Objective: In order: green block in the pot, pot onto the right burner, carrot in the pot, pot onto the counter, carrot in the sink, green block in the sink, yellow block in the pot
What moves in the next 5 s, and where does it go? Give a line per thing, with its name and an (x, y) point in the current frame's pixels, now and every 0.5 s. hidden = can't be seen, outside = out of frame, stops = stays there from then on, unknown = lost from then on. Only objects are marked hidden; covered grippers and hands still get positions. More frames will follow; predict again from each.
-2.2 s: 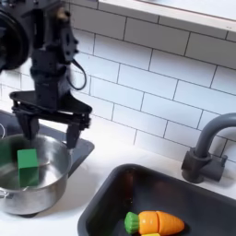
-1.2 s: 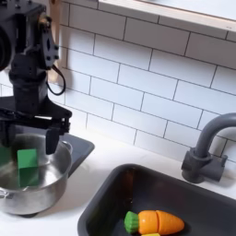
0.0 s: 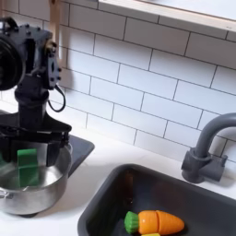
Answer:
green block: (28, 167) (28, 167) (28, 167) (28, 162) (28, 156) (33, 151) (59, 144) (86, 142) (120, 156) (137, 174) (133, 191)
gripper: (28, 150) (28, 155) (27, 161) (22, 163) (21, 161) (26, 143) (50, 131) (86, 134) (120, 148) (141, 166) (141, 182)

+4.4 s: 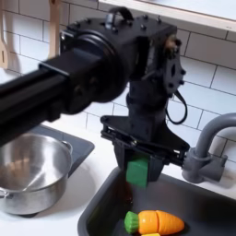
green block: (138, 171) (134, 187) (131, 204) (127, 219) (123, 228) (121, 232) stops
gripper: (138, 161) (142, 178) (134, 200) (128, 211) (127, 214) (133, 223) (145, 234) outside outside outside outside

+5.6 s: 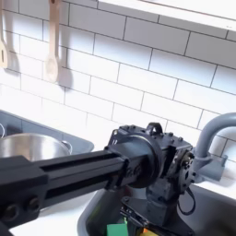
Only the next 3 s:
green block: (121, 232) (122, 232) (126, 232) stops
yellow block: (149, 234) (141, 220) (132, 196) (114, 162) (78, 135) (44, 119) (30, 118)
gripper: outside (138, 220) (130, 185) (114, 147) (76, 121) (42, 105) (26, 108)

